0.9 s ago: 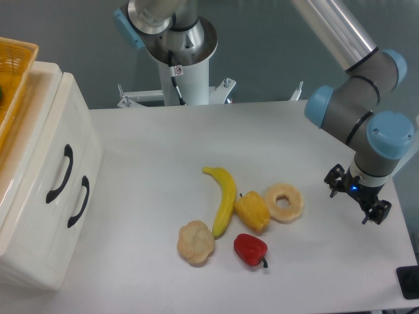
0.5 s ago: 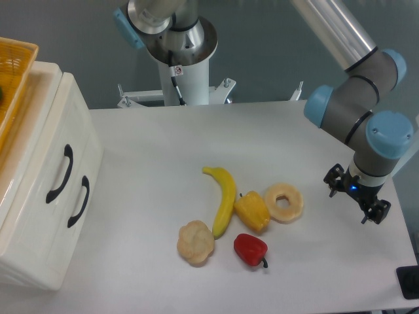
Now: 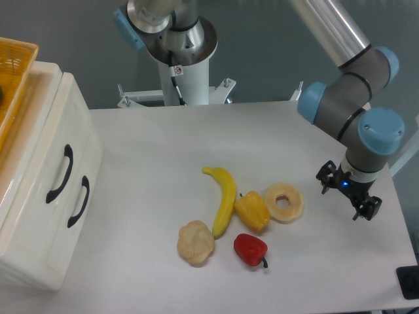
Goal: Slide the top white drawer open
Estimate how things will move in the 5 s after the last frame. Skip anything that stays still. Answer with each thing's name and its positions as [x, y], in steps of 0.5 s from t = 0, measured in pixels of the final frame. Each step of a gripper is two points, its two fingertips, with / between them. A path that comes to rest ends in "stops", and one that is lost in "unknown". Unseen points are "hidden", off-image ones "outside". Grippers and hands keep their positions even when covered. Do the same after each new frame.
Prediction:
gripper: [353, 216]/[324, 192] [345, 214]/[314, 193] [289, 214]/[255, 196] [225, 199]/[192, 181] [163, 185]/[127, 168] [126, 186]/[89, 166] [113, 191]/[74, 173] [106, 188]/[67, 171] [103, 185]/[64, 168] [103, 187]/[64, 171] [101, 188]/[62, 171]

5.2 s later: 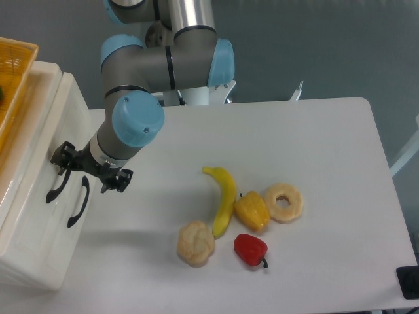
top white drawer: [16, 171] [18, 171] [19, 171] [24, 172] [26, 173] [32, 174] [39, 175] [48, 177] [56, 178] [60, 179] [63, 180]
gripper: [102, 188]/[63, 172] [106, 188]/[68, 172] [107, 189]/[68, 173] [114, 189]/[75, 173] [116, 191]/[77, 175] [123, 193]/[84, 178] [131, 194]/[92, 180] [141, 195]/[102, 182] [150, 195]/[110, 183] [162, 196]/[123, 183] [176, 196]/[137, 184]

